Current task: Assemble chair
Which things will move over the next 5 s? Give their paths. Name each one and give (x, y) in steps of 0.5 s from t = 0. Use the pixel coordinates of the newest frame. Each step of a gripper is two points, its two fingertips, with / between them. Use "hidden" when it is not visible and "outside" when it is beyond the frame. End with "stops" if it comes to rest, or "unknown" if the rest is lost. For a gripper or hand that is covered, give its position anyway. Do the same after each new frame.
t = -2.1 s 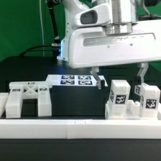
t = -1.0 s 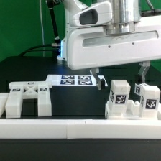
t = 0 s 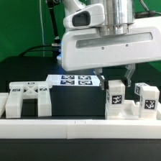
white chair leg with tags: (115, 98) (113, 97) (110, 96) (107, 95) (105, 92) stops
white chair leg with tags: (149, 103) (147, 102) (144, 102) (141, 102) (136, 101) stops
white chair seat: (131, 113) (129, 112) (127, 112) (125, 112) (122, 111) stops
gripper: (108, 88)/(122, 87) (109, 88)/(123, 87) (105, 86)/(118, 88) (101, 84)/(113, 87) (103, 82)/(111, 86) (102, 81)/(112, 86) (95, 81)/(119, 87) (92, 82)/(123, 85) (92, 84)/(123, 84) (96, 84)/(114, 84) (98, 84)/(112, 84)

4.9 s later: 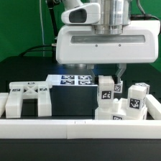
white chair leg with tags: (106, 93) (106, 94) (109, 95) (115, 96) (118, 96) (119, 96) (119, 96) (119, 96) (119, 96) (120, 96) (120, 96)
white chair leg with tags: (137, 102) (139, 102) (145, 102) (151, 102) (153, 101) stops
white chair seat: (121, 111) (123, 112) (128, 112) (133, 112) (135, 112) stops
gripper: (98, 84)/(112, 84) (99, 84)/(113, 85) (103, 84)/(115, 86) (112, 84)/(120, 87) (119, 85)/(122, 88) (117, 84)/(125, 90) (110, 84)/(131, 89) (105, 86)/(133, 88) (102, 87)/(134, 88) (108, 87)/(127, 88) (111, 87)/(125, 88)

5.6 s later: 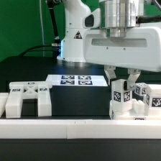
gripper: (116, 87)/(127, 89) (118, 87)/(125, 90) (120, 87)/(124, 90) (111, 87)/(131, 92) (106, 88)/(135, 91) (105, 89)/(136, 90) (107, 90)/(132, 90) (112, 90)/(126, 90) (113, 89)/(127, 90) (116, 89)/(127, 91) (119, 89)/(126, 92)

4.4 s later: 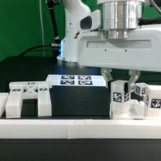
white chair leg with tags: (120, 98) (122, 98) (124, 99) (124, 99) (124, 99) (124, 99) (123, 99) (120, 98) (121, 98) (122, 99) (123, 100)
gripper: (114, 89)/(126, 91) (118, 89)/(126, 92) (121, 89)/(124, 93) (118, 88)/(128, 95) (110, 89)/(137, 93) (108, 90)/(139, 92) (109, 91)/(131, 92) (114, 91)/(127, 92) (115, 90)/(126, 92) (118, 90)/(123, 93) (119, 89)/(124, 94)

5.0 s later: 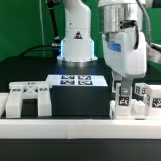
white chair leg with tags: (123, 100) (123, 100) (123, 100) (123, 100) (122, 100) (120, 99) (118, 99) (122, 99) (124, 100) stops
gripper: (119, 89)/(124, 94) (113, 89)/(134, 94) (108, 90)/(137, 93) (104, 92)/(135, 92) (111, 92)/(125, 92) (111, 92)/(125, 93) (114, 91)/(125, 94) (120, 91)/(128, 94) (124, 91)/(126, 95) (122, 90)/(128, 97) (115, 90)/(135, 96)

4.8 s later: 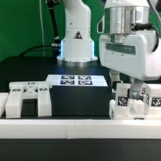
gripper: (117, 90)/(133, 97) (112, 91)/(138, 96) (108, 92)/(138, 95) (105, 92)/(136, 94) (113, 93)/(127, 94) (115, 93)/(128, 95) (119, 92)/(127, 95) (121, 92)/(125, 96) (118, 90)/(126, 97) (111, 91)/(134, 97) (107, 92)/(136, 96)

